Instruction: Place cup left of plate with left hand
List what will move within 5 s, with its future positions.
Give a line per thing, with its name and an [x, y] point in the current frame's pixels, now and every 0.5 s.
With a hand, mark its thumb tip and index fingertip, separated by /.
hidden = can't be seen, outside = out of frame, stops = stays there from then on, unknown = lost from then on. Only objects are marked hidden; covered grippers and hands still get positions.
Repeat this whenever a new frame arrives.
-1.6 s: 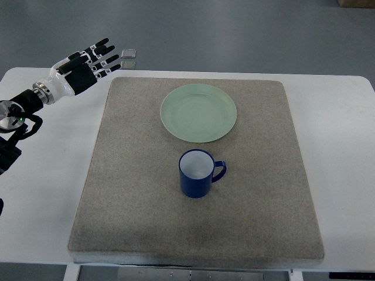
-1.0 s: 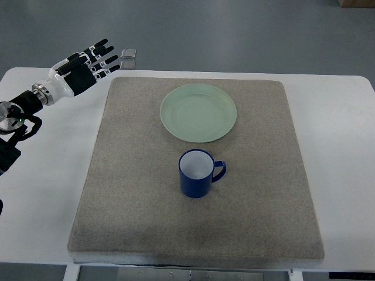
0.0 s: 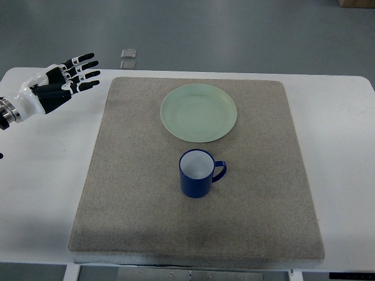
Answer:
blue mug with white interior: [199, 173] [199, 173] [199, 173] [199, 173] [199, 173] [199, 173] [199, 173] [199, 173] [194, 160] [187, 137] [163, 106]
black and white robot hand: [70, 94]/[94, 55] [105, 125]/[127, 83] [140, 156]/[161, 111] [175, 187]/[195, 139] [186, 190]/[207, 144] [192, 190]/[213, 147] [194, 189]/[214, 150] [196, 189]/[216, 153] [194, 174]/[211, 141] [188, 150]/[203, 117] [167, 115]/[173, 83]

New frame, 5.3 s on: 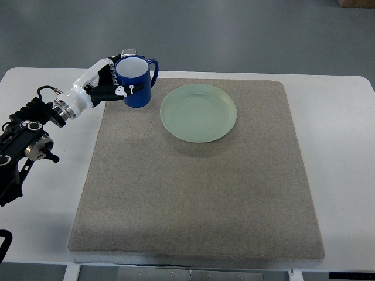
blue mug with white interior: [135, 81] [121, 93] [120, 97] [120, 100] [120, 104] stops
black and white robot hand: [142, 87]/[138, 56] [130, 97]/[120, 70] [131, 100]/[120, 74] [132, 104]/[122, 75] [132, 109]/[125, 77] [122, 98]/[110, 61] [109, 76]/[96, 37] [63, 39]/[48, 2] [42, 28]/[51, 10] [72, 34]/[86, 20] [99, 30]/[113, 17]

